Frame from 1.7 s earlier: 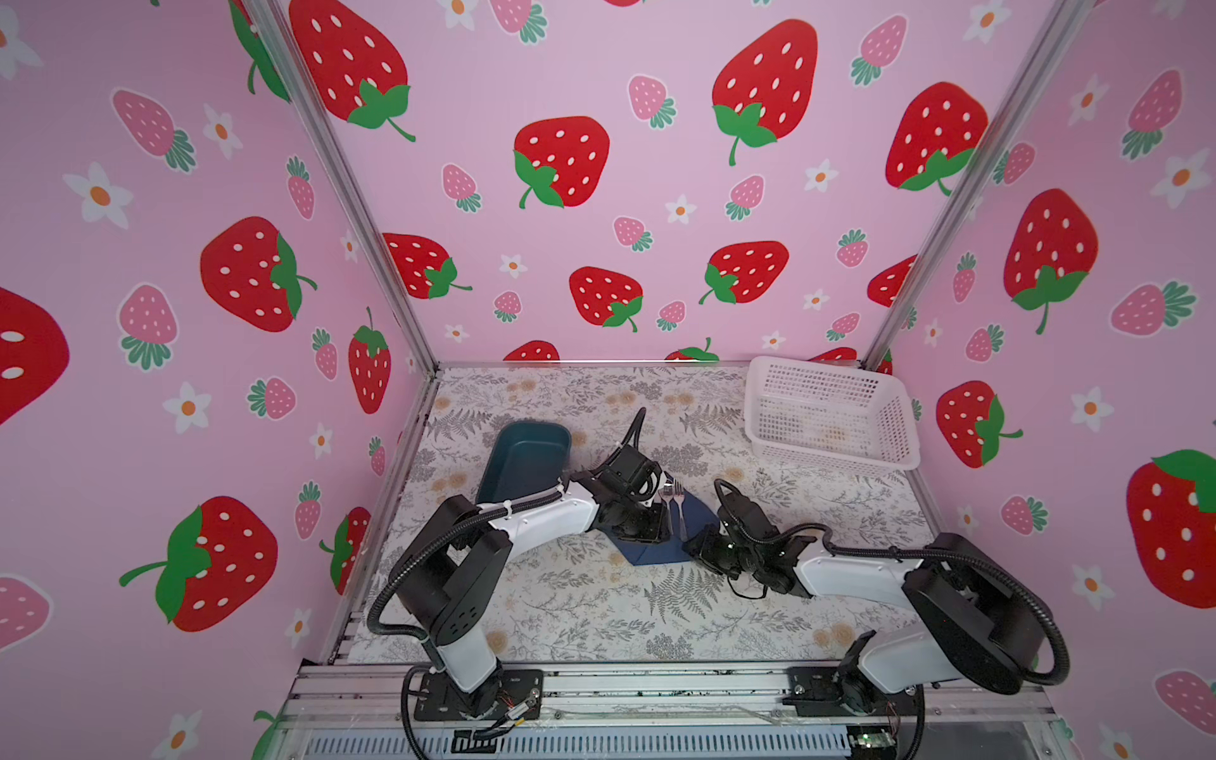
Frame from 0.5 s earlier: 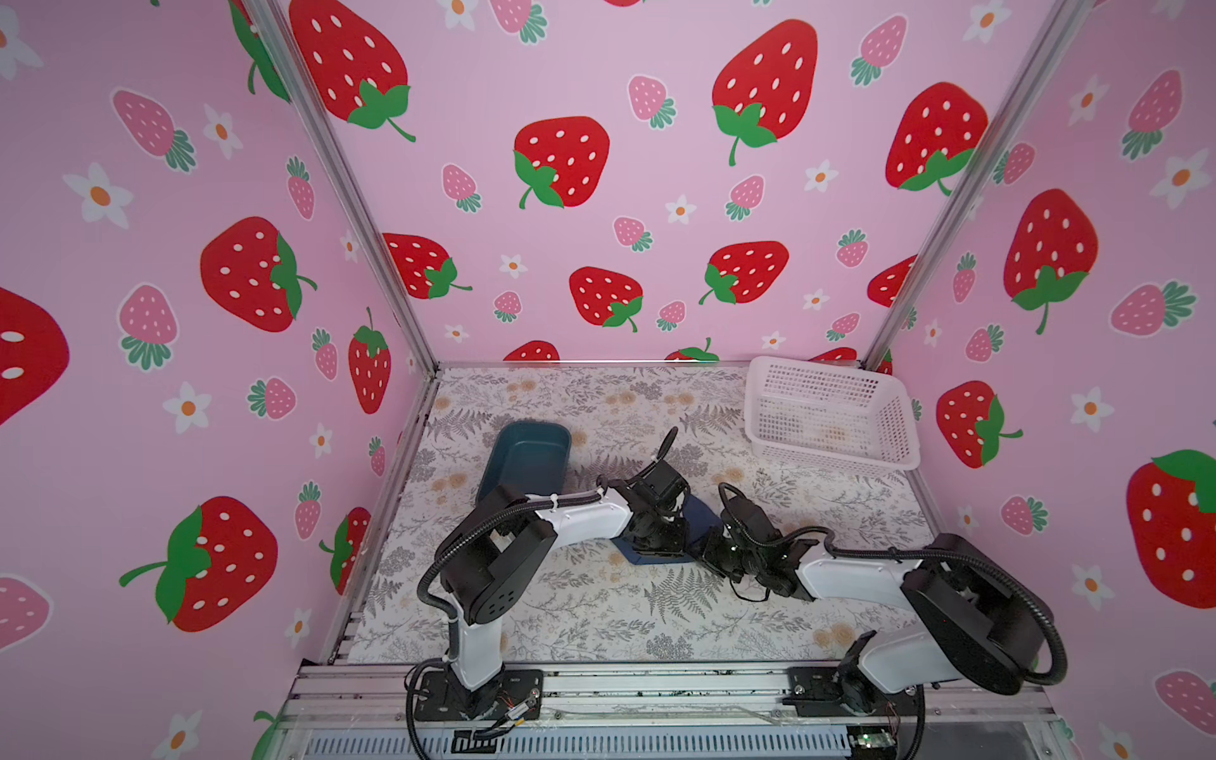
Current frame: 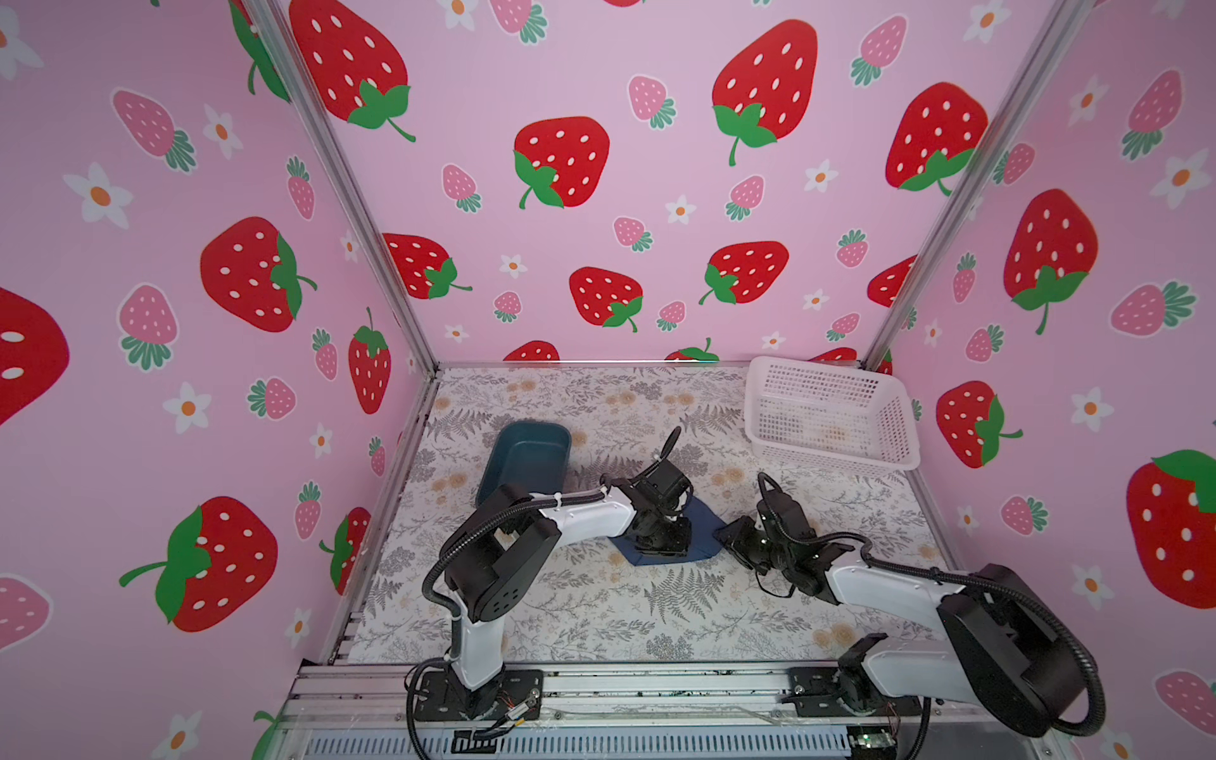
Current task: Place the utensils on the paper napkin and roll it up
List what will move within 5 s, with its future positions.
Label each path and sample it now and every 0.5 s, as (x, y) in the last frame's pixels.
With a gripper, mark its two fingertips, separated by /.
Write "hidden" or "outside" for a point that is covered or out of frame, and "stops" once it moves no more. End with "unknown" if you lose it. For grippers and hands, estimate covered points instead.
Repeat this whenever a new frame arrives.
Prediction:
robot's right gripper: (714, 534)/(721, 542) (725, 531)/(738, 542) (717, 521)/(731, 531) (704, 531)/(715, 540) (704, 527)/(713, 534) (706, 537)/(714, 542) (713, 523)/(719, 530) (710, 532)/(716, 538) (709, 535)/(710, 536) (703, 529)/(704, 530) (688, 531)/(689, 532)

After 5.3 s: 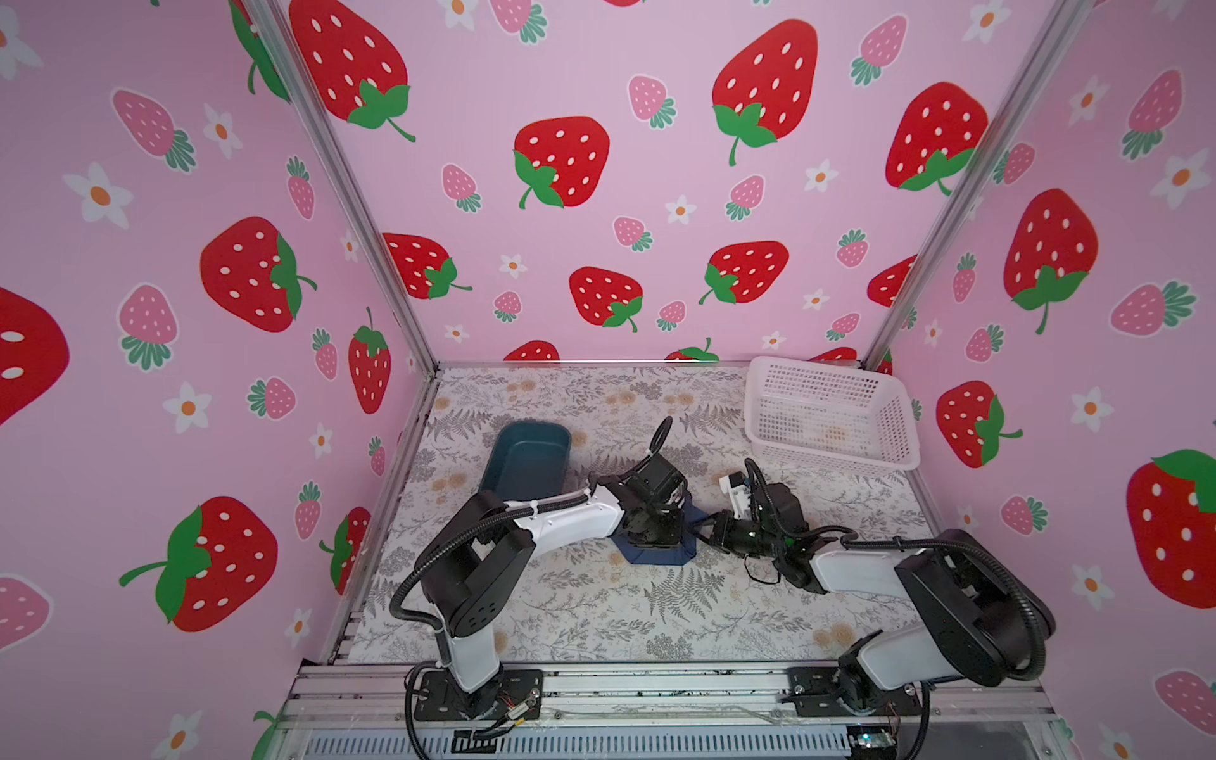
robot's left gripper: (674, 541)/(679, 541) (656, 539)/(660, 539) (641, 525)/(659, 521) (644, 514)/(663, 503) (648, 517)/(668, 505) (652, 522)/(670, 510) (661, 517)/(664, 516) (661, 517)/(661, 517) (654, 523)/(654, 523) (648, 525)/(648, 525) (645, 528)/(645, 528)
robot's right gripper: (687, 529)/(687, 530) (675, 524)/(675, 524) (665, 531)/(667, 531) (660, 534)/(666, 535) (656, 536)/(667, 537) (648, 538)/(661, 538) (648, 536)/(661, 536) (688, 520)/(700, 524) (689, 534)/(697, 538) (677, 541)/(682, 543) (665, 552)/(668, 553)

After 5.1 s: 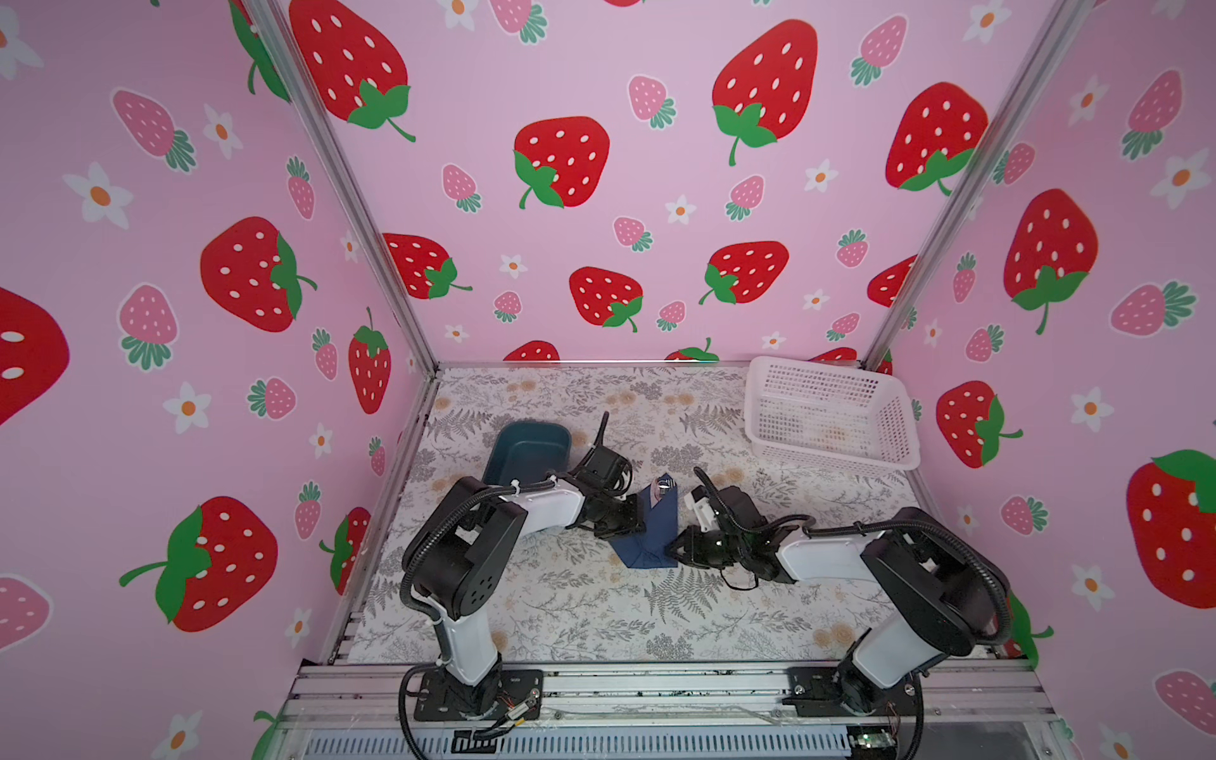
robot's right gripper: (664, 553)/(667, 554) (664, 551)/(668, 553) (656, 557)/(660, 558) (656, 559)/(660, 560) (656, 559)/(660, 560) (668, 544)/(673, 546) (660, 557)/(660, 557) (663, 563)/(663, 563) (680, 511)/(680, 511) (672, 507)/(672, 507) (665, 525)/(667, 526)

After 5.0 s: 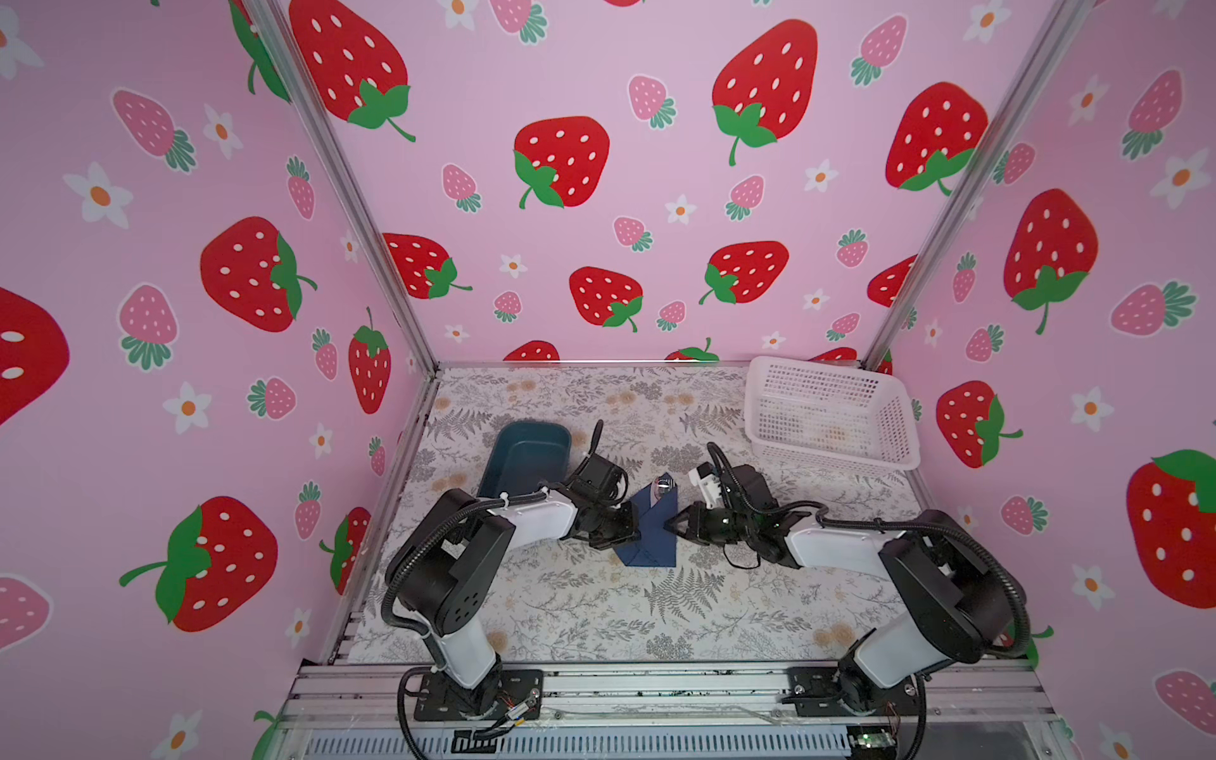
robot's left gripper: (640, 537)/(640, 537) (639, 538)/(639, 538) (639, 539)/(639, 539) (639, 539)/(639, 539) (629, 531)/(643, 528) (591, 531)/(613, 523) (591, 534)/(611, 527) (595, 531)/(613, 524) (598, 530)/(613, 524) (602, 527)/(612, 523) (608, 525)/(608, 525)
robot's right gripper: (665, 525)/(667, 526) (658, 563)/(658, 563) (653, 560)/(654, 561) (645, 553)/(646, 554) stops

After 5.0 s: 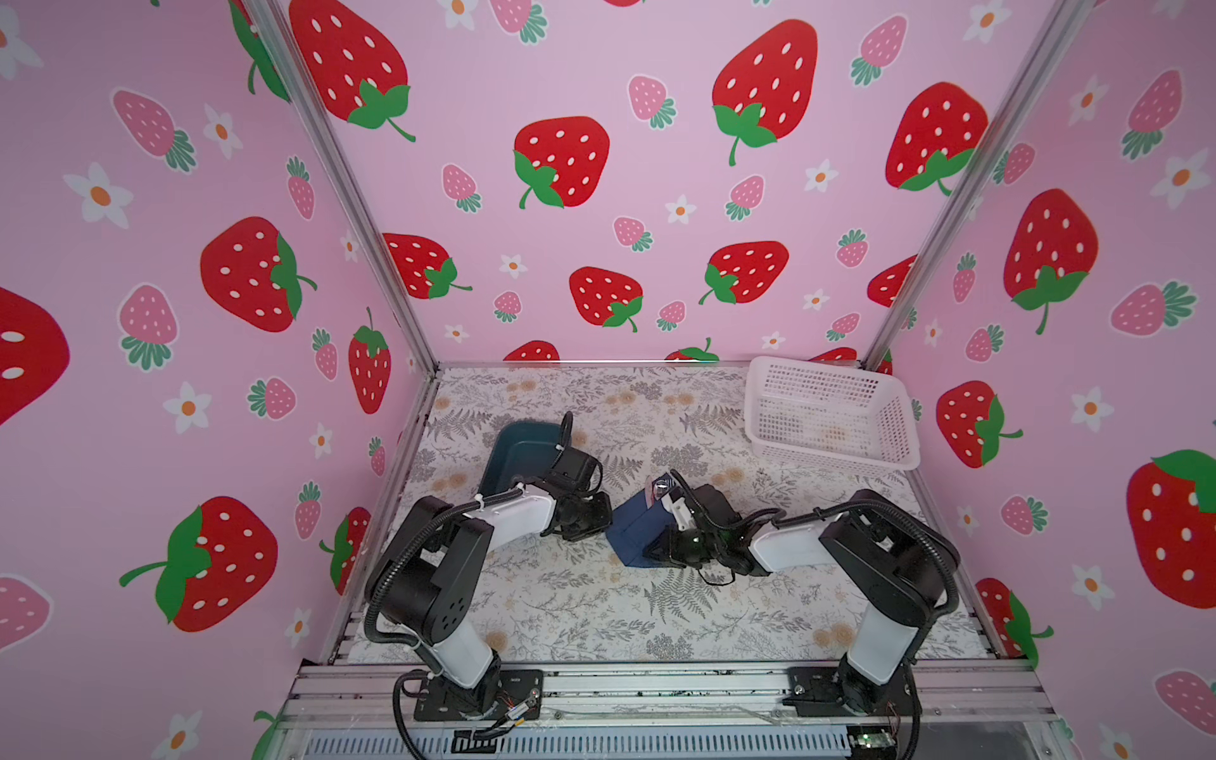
dark blue paper napkin: (646, 526) (650, 526) (656, 524) (656, 524) (660, 524) (663, 524) stops
robot's left gripper: (608, 525)/(608, 525) (623, 514)/(623, 514) (641, 511)/(641, 511) (642, 511)/(642, 511) (649, 505)/(649, 505) (670, 507)/(670, 507) (680, 510)/(680, 510) (680, 507)/(680, 507) (682, 509)/(682, 509) (692, 512)/(692, 512) (693, 513)/(693, 513)
robot's right gripper: (644, 555)/(645, 555) (644, 555)/(645, 555) (645, 550)/(647, 551) (659, 551)/(662, 552) (658, 557)/(660, 558) (658, 556)/(661, 557) stops

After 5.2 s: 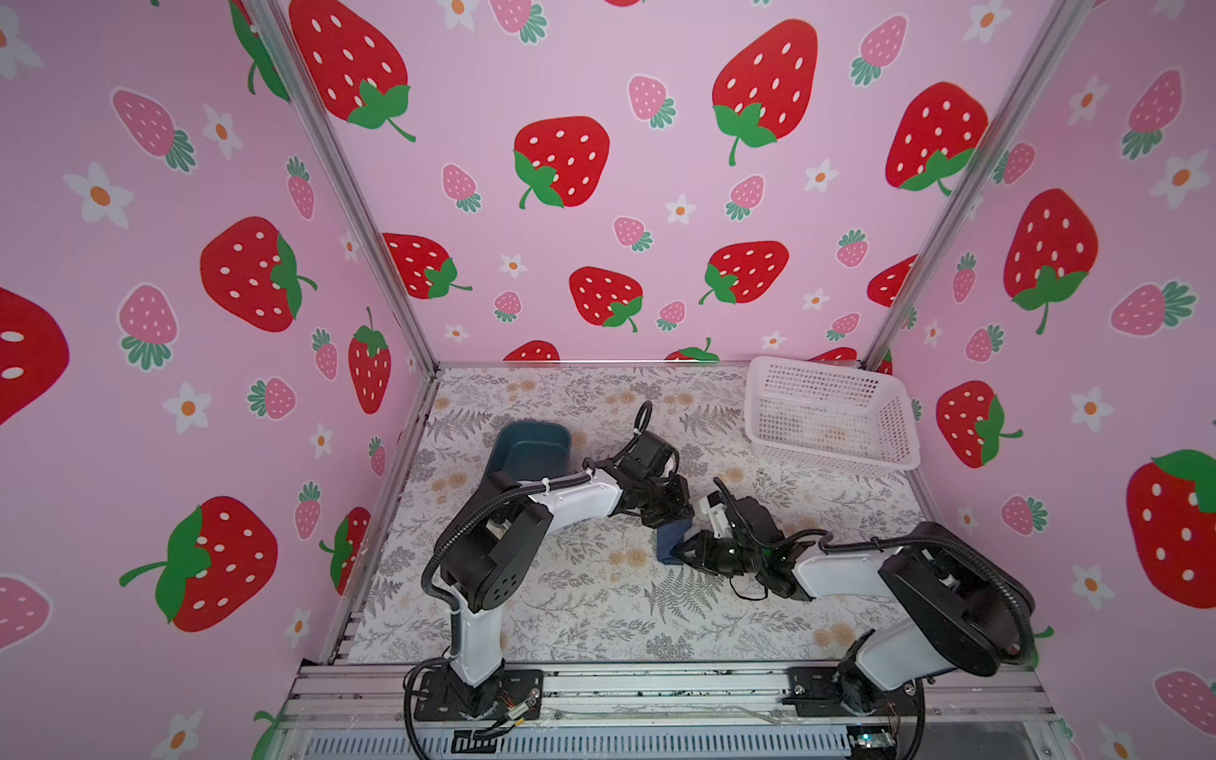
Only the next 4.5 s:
robot's left gripper: (694, 513)/(694, 513) (696, 511)/(696, 511) (696, 513)/(696, 513) (698, 512)/(698, 512) (698, 512)/(698, 512) (695, 511)/(704, 506) (673, 506)/(676, 504) (673, 541)/(675, 540) (675, 552)/(676, 551) (674, 566)/(675, 565)

